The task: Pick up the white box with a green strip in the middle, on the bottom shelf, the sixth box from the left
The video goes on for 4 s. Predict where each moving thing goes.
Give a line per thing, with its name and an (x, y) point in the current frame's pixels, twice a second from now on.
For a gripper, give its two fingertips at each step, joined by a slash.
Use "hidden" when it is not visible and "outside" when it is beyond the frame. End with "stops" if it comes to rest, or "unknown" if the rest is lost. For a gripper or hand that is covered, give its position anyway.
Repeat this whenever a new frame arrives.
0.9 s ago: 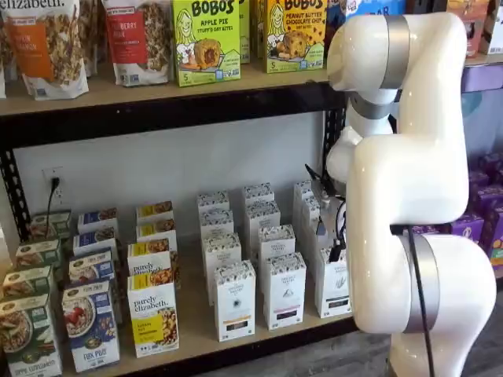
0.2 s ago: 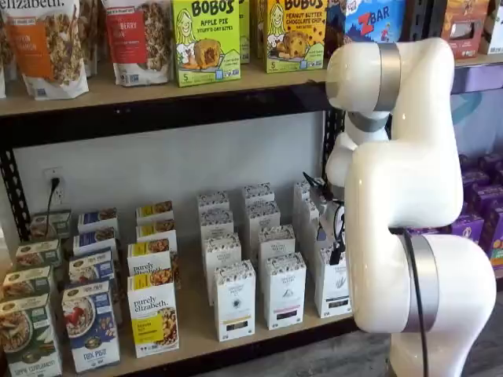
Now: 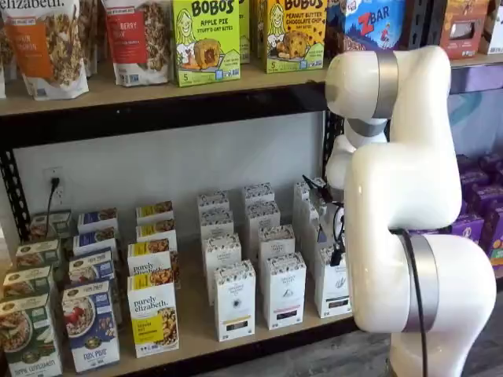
white box with green strip: (336, 282) (336, 282) (336, 282) (336, 282) (336, 282) (335, 283) (335, 285) (334, 287) (329, 293)
robot gripper: (335, 265)/(326, 244) (337, 270)/(329, 249) (338, 274)/(330, 253) (338, 278)/(329, 257) (336, 281)/(328, 260) (334, 281)/(329, 266) (333, 282)/(329, 270) (332, 284)/(328, 272) (328, 288)/(323, 276)

